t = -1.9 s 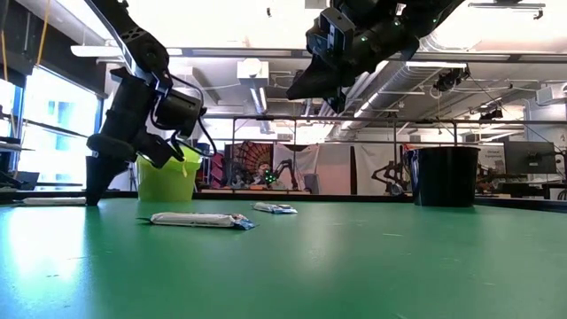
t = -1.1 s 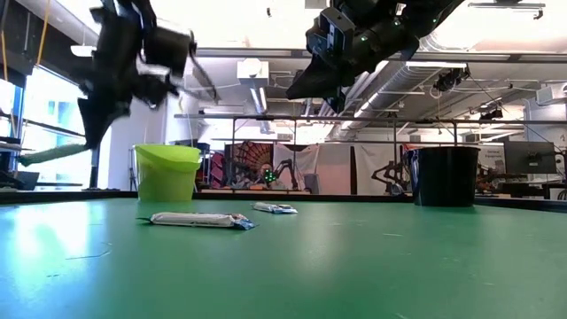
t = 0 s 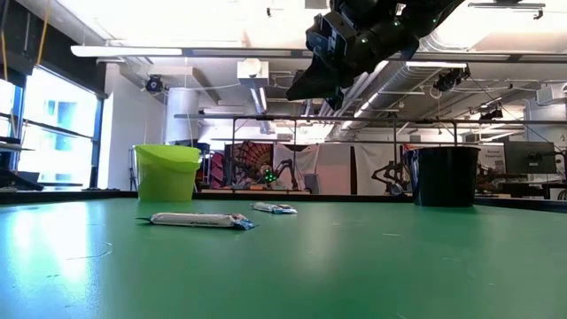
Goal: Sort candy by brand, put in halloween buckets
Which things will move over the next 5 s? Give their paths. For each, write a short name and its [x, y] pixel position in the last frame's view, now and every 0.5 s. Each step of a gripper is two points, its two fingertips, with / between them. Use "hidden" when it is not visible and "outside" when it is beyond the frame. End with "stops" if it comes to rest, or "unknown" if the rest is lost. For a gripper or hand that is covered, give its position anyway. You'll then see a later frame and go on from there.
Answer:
white and blue candy bar: [274, 208] [274, 208] [274, 208] [274, 208] [274, 208] [274, 208] [274, 208] [273, 207] [241, 207] [202, 209] [202, 209]
robot's left gripper: outside outside outside outside outside outside outside outside [181, 20]/[181, 20] [161, 62]/[159, 55] [132, 78]/[132, 77]
robot's right gripper: [287, 97]/[287, 97] [287, 97]/[287, 97] [295, 106]/[295, 106] [296, 105]/[300, 115] [288, 135]/[306, 148] [282, 153]/[304, 164] [272, 197]/[300, 204] [282, 215]/[301, 217] [284, 212]/[284, 212] [236, 153]/[236, 154] [209, 144]/[232, 159]

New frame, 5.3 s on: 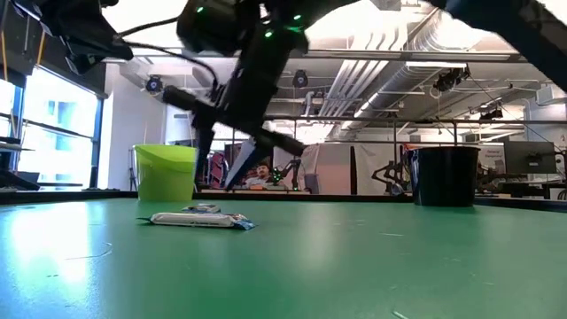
white and blue candy bar: [202, 209] [203, 209] [184, 209] [175, 210] [170, 210] [166, 211] [166, 211] [170, 211] stops
robot's left gripper: [133, 57]/[133, 56] [129, 61]/[129, 61] [127, 65]/[127, 64] [127, 66]/[127, 65] [125, 65]/[125, 65] [113, 61]/[113, 61] [112, 61]/[112, 60] [113, 61]/[113, 61] [113, 62]/[113, 61] [112, 64]/[111, 64] [105, 80]/[105, 79]
robot's right gripper: [201, 180]/[228, 189] [196, 209]/[222, 215] [201, 209]/[202, 209] [198, 198]/[198, 198] [181, 174]/[188, 177] [189, 163]/[194, 175] [186, 189]/[190, 202] [182, 200]/[191, 208] [184, 205]/[189, 208] [189, 178]/[189, 178] [181, 190]/[192, 196]

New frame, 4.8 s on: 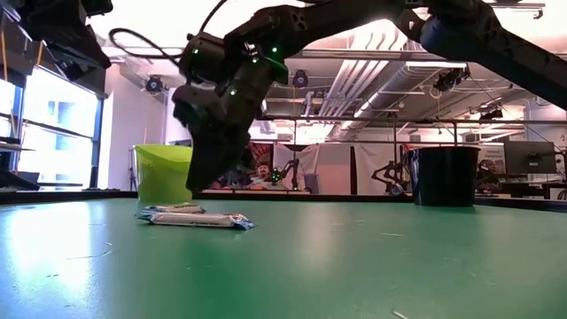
white and blue candy bar: [171, 211] [170, 211] [160, 213] [153, 214] [153, 214] [153, 214] [153, 214] [152, 214] [143, 212] [138, 211] [138, 211]
robot's left gripper: [110, 65]/[109, 64] [98, 89]/[98, 89] [100, 87]/[99, 87] [100, 91]/[99, 90] [101, 125]/[101, 125] [112, 157]/[112, 157] [121, 183]/[121, 183] [139, 208]/[145, 198] [139, 221]/[148, 209] [137, 225]/[144, 214] [139, 226]/[143, 217]
robot's right gripper: [192, 185]/[194, 187] [182, 178]/[190, 189] [185, 193]/[189, 206] [204, 198]/[204, 199] [174, 148]/[174, 148] [154, 126]/[154, 126] [171, 211]/[171, 211] [177, 214]/[177, 214] [160, 215]/[160, 215] [165, 224]/[165, 224] [165, 219]/[165, 219]

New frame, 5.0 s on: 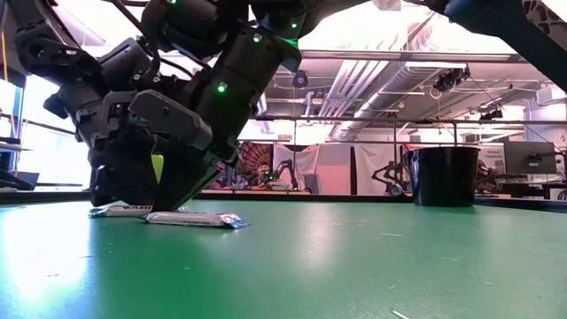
robot's left gripper: [139, 226]/[143, 217] [129, 221]/[130, 210] [131, 219]/[133, 207] [128, 223]/[134, 204] [131, 222]/[138, 199] [131, 210]/[136, 188] [135, 194]/[139, 170] [141, 189]/[145, 164] [153, 181]/[157, 159] [149, 191]/[154, 172] [156, 192]/[162, 174]
robot's right gripper: [165, 219]/[165, 219] [170, 210]/[170, 210] [172, 206]/[172, 206] [159, 216]/[159, 216] [149, 216]/[149, 216] [157, 227]/[157, 227] [158, 230]/[158, 230] [157, 229]/[157, 229] [158, 227]/[158, 227] [189, 214]/[189, 214] [168, 193]/[168, 193]

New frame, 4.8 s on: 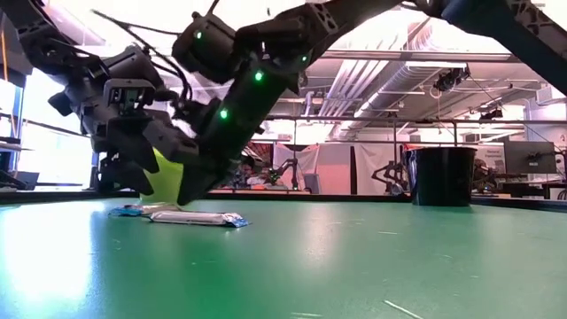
white and blue candy bar: [144, 210] [143, 210] [139, 210] [126, 210] [126, 209] [126, 209] [124, 209] [122, 209] [128, 205] [134, 201] [134, 178]
robot's left gripper: [150, 192]/[155, 174] [159, 189]/[163, 171] [153, 192]/[156, 174] [140, 196]/[144, 178] [130, 216]/[137, 199] [131, 216]/[137, 199] [131, 216]/[137, 199] [130, 217]/[135, 200] [130, 217]/[135, 200] [134, 213]/[138, 197] [144, 197]/[144, 196]
robot's right gripper: [183, 203]/[183, 203] [188, 199]/[188, 199] [162, 204]/[162, 204] [131, 152]/[131, 152] [132, 188]/[132, 188] [131, 190]/[131, 190] [130, 177]/[130, 177] [129, 210]/[129, 210] [146, 208]/[146, 208] stops

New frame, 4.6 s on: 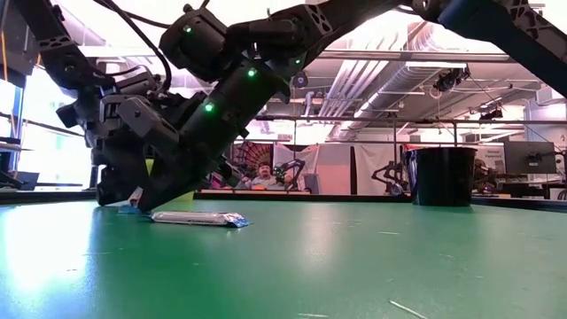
white and blue candy bar: [135, 200] [134, 173] [134, 145] [118, 90] [97, 32] hidden hidden hidden hidden hidden hidden
robot's left gripper: [138, 209]/[140, 197] [148, 195]/[148, 193] [156, 141]/[156, 139] [116, 109]/[116, 107] [102, 17]/[101, 14] outside outside outside outside outside outside
robot's right gripper: [145, 206]/[145, 206] [147, 201]/[147, 201] [162, 143]/[162, 143] [145, 136]/[145, 136] [130, 122]/[130, 122] [178, 130]/[178, 130] [179, 123]/[179, 123] [177, 120]/[177, 120] [254, 99]/[254, 99] [315, 95]/[315, 95] [314, 90]/[314, 90]

